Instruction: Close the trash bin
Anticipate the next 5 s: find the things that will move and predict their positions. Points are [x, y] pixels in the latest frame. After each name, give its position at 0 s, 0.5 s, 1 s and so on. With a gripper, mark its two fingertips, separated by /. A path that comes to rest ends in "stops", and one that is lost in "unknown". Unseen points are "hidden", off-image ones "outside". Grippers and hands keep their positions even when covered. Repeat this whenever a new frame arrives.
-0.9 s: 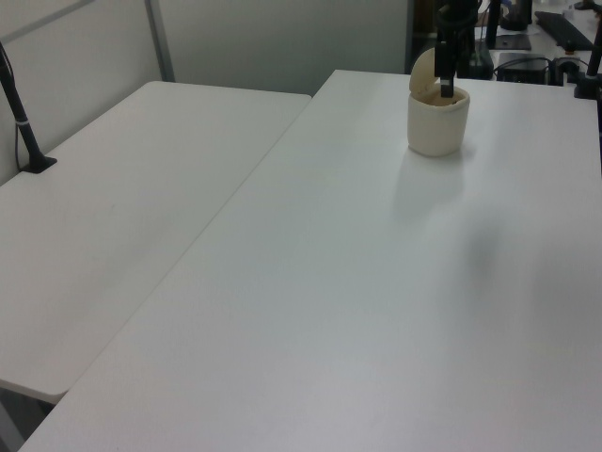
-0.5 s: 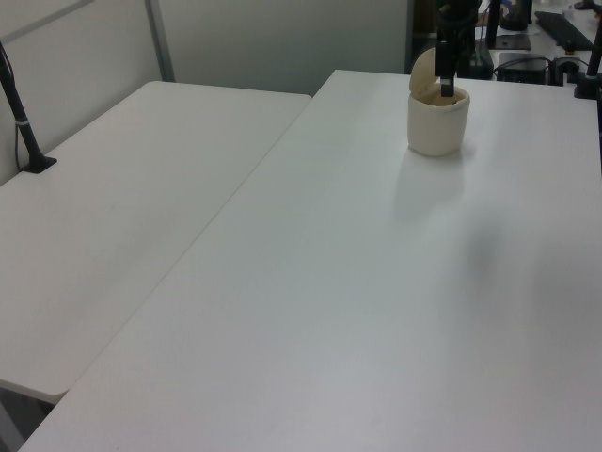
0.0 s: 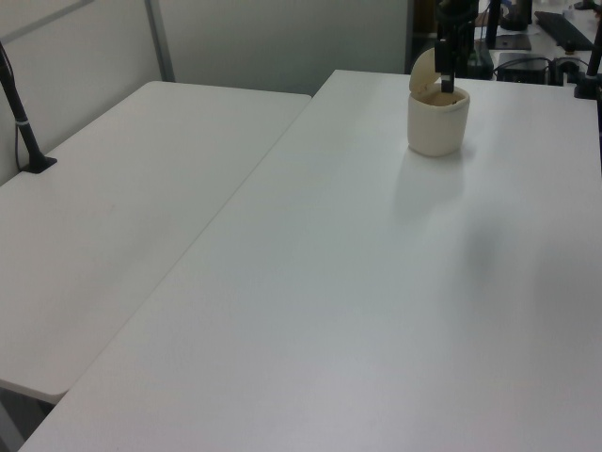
cream trash bin lid: [429, 70] [429, 70] [429, 70] [429, 70] [432, 75] [438, 92] stops
gripper: [460, 78]/[448, 92] [449, 49]/[449, 49] [440, 30]/[440, 30] [426, 46]/[426, 46] [435, 61]/[435, 61] [442, 90]/[441, 90] [441, 98]/[441, 98] [442, 85]/[436, 89] [443, 77]/[424, 92] stops

